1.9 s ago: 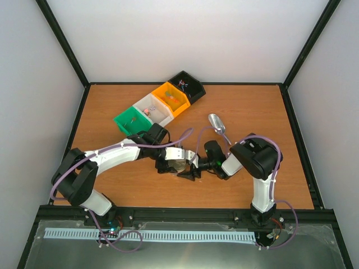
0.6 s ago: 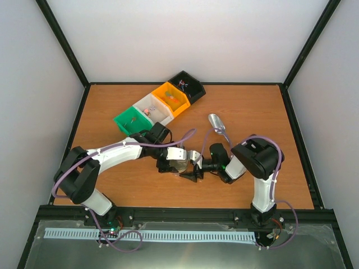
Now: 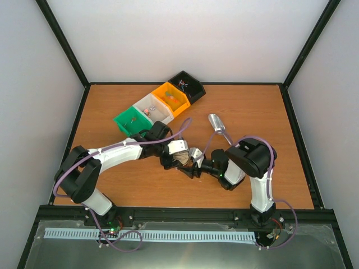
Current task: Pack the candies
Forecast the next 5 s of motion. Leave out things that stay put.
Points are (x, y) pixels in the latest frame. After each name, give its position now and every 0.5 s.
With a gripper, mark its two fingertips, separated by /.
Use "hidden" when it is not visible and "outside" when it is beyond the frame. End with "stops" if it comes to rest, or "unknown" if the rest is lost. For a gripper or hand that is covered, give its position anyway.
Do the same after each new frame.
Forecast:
robot's left gripper: (178, 149)/(182, 165) (179, 155)/(177, 173) (178, 150)/(180, 167) (178, 150)/(180, 167) (178, 150)/(180, 167) (179, 149)/(181, 166) (180, 148)/(183, 165) (180, 148)/(183, 164) (181, 154)/(180, 171) (182, 150)/(183, 167) (181, 153)/(181, 170)
robot's right gripper: (178, 168)/(183, 154) (179, 175)/(181, 159) (179, 173)/(184, 154) (187, 165)/(193, 148) (182, 157)/(188, 146) (183, 158)/(190, 146) (183, 172)/(189, 155) (177, 168)/(185, 153) (178, 174)/(183, 159) (179, 173)/(186, 155) (179, 171)/(184, 159)

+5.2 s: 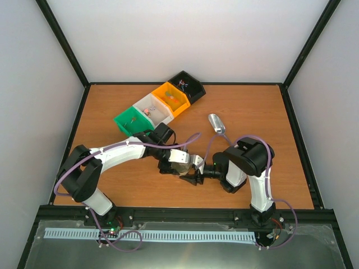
gold jar lid: (181, 166) (181, 166) (181, 166) (181, 162) (182, 158) (181, 160) (182, 158) (181, 157) (181, 159) (182, 160) (182, 162)
clear candy jar: (181, 169) (181, 169) (181, 169) (181, 165) (182, 161) (181, 163) (182, 161) (182, 160) (181, 162) stops
robot's left gripper: (182, 157)/(178, 174) (181, 149)/(185, 165) (182, 152)/(183, 169) (180, 153)/(180, 170) (179, 148)/(183, 164) (181, 157)/(178, 174) (179, 148)/(182, 165) (179, 148)/(183, 164) (179, 159)/(175, 176) (180, 153)/(183, 170) (180, 154)/(181, 171)
robot's right gripper: (179, 177)/(182, 163) (178, 169)/(186, 152) (178, 171)/(184, 155) (179, 174)/(184, 156) (178, 167)/(185, 153) (181, 175)/(183, 161) (180, 171)/(187, 154) (180, 166)/(184, 156) (181, 178)/(184, 163) (178, 174)/(184, 157) (179, 172)/(184, 158)

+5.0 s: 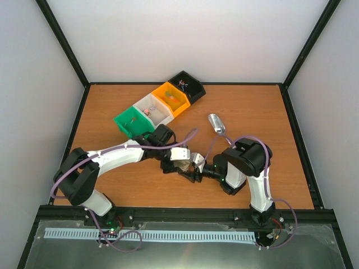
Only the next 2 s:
robot's left gripper: (181, 155)/(181, 172) (182, 164)/(180, 174) (179, 158)/(179, 170) (180, 141)/(182, 159) (159, 99)/(171, 109)
robot's right gripper: (179, 172)/(184, 159) (179, 177)/(184, 158) (183, 174)/(187, 154) (186, 148)/(193, 129) (198, 106)/(210, 92)

